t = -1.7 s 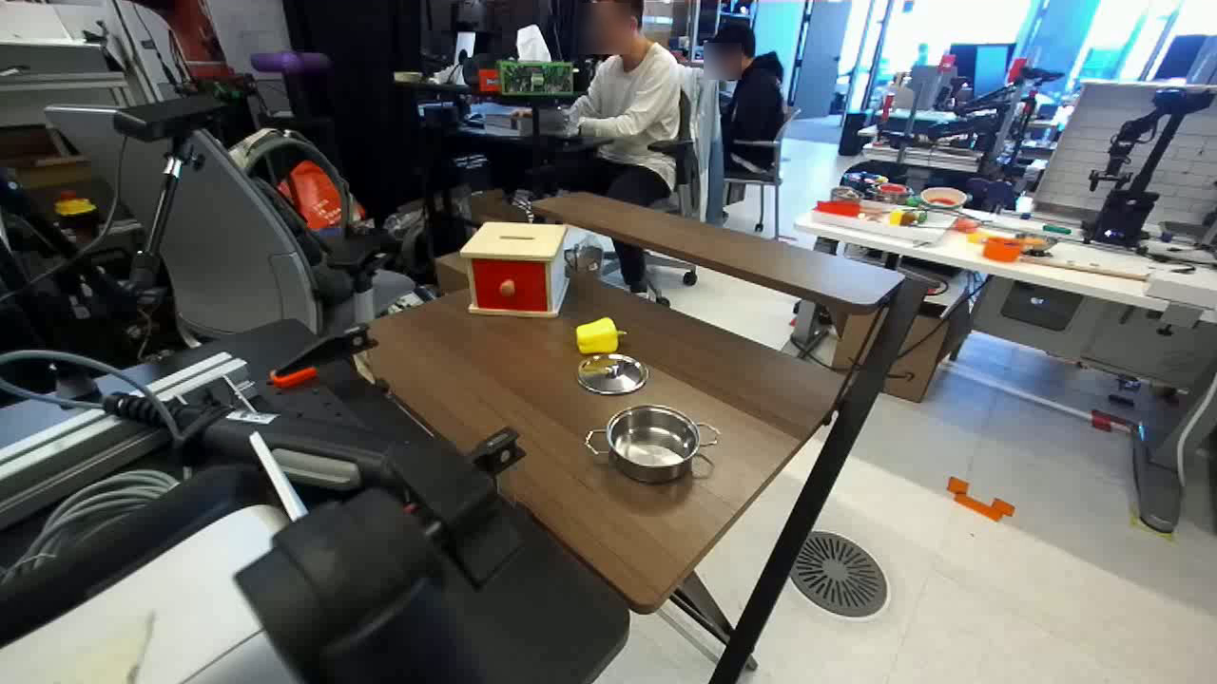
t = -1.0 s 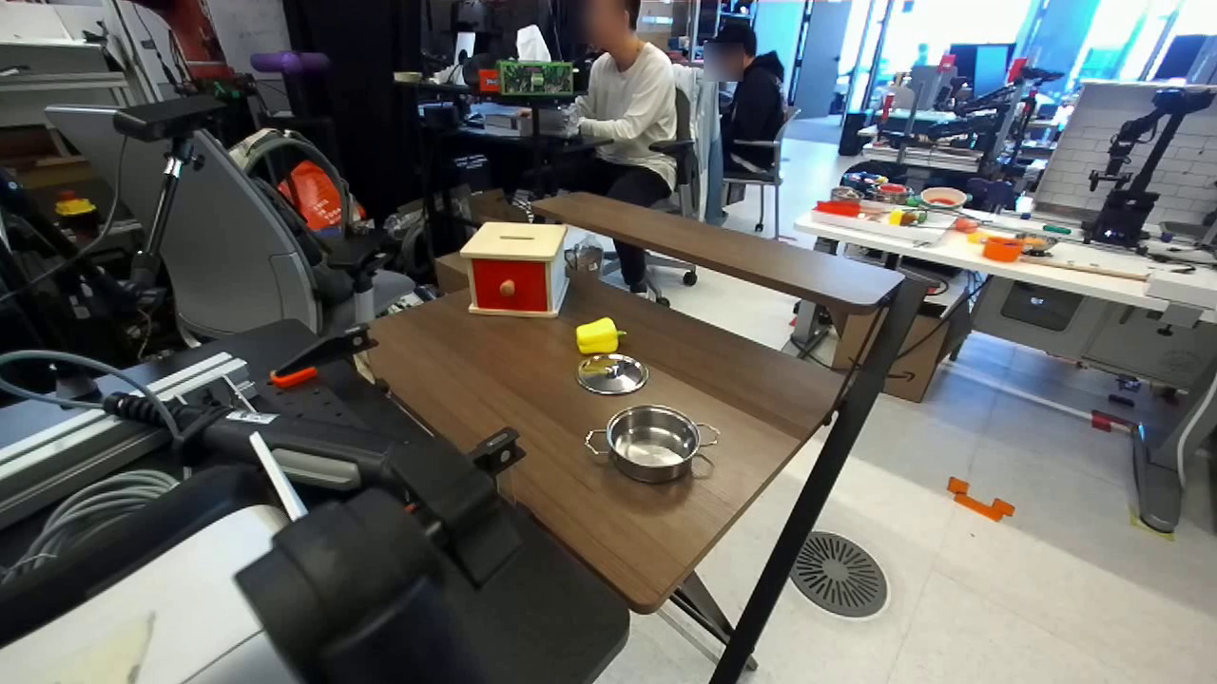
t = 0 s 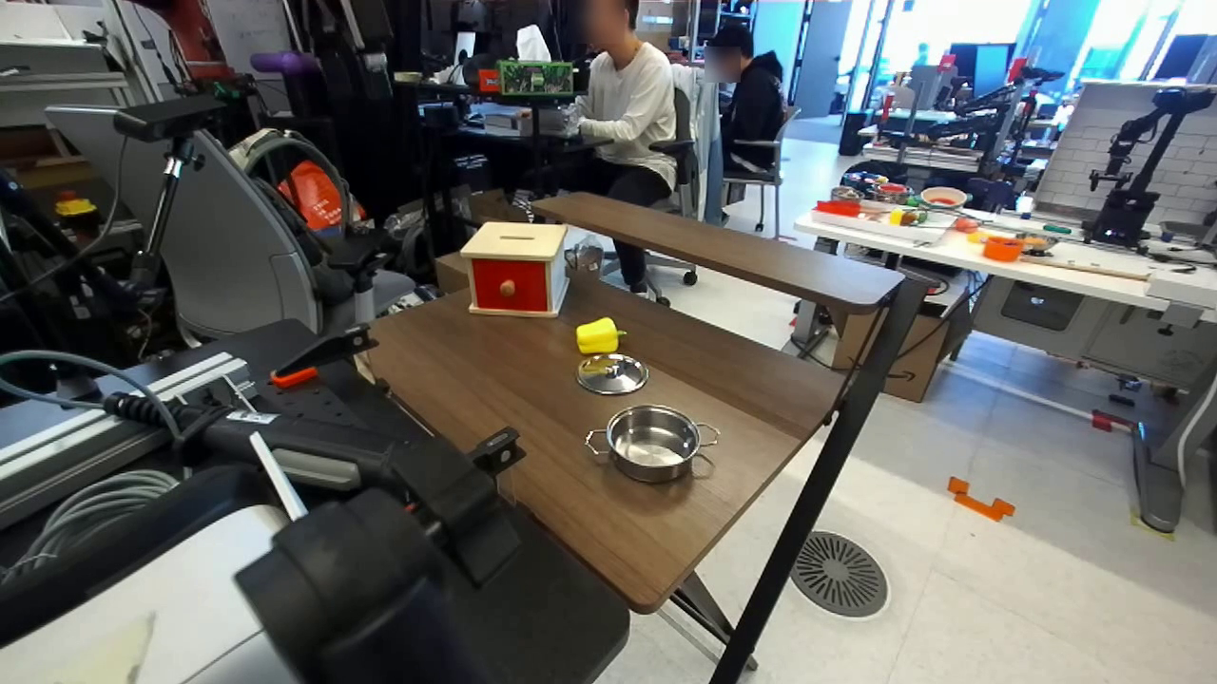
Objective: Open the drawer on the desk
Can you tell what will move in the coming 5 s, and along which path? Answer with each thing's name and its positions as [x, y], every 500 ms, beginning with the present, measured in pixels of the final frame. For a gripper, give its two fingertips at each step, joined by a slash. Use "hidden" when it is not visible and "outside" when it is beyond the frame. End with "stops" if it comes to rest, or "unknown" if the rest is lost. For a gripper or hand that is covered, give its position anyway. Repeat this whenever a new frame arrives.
gripper: [384, 95]/[348, 94] [429, 206]/[383, 193] [465, 262]/[413, 249] [493, 288]/[440, 280] [505, 295]/[452, 291] [529, 296]/[477, 293] [535, 299]/[484, 297] [532, 295]/[484, 293] [519, 302]/[498, 301] [512, 310]/[508, 310] [508, 323]/[504, 322]

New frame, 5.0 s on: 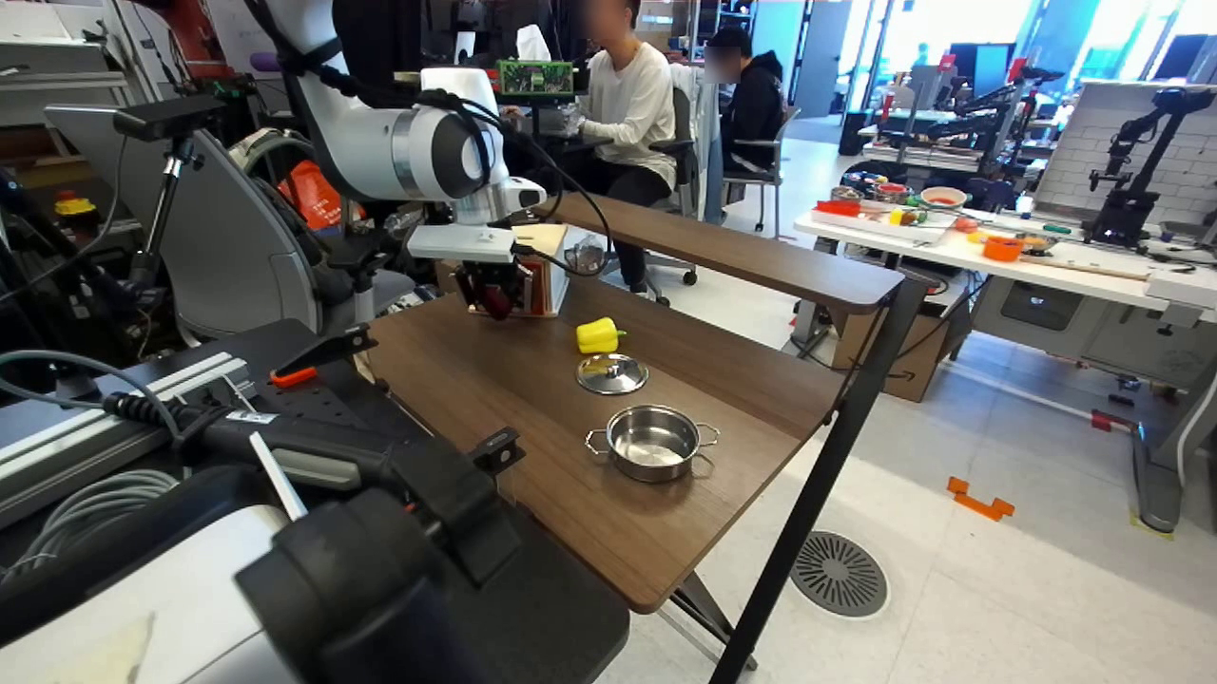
gripper: [508, 323]/[504, 322] [522, 320]/[500, 319] [540, 283]/[490, 281] [528, 284]/[476, 281] [526, 291]/[474, 288] [521, 302]/[481, 299] [516, 299]/[501, 298] [517, 298]/[502, 297] [516, 299]/[501, 298] [513, 304]/[499, 303] [509, 312]/[495, 311]

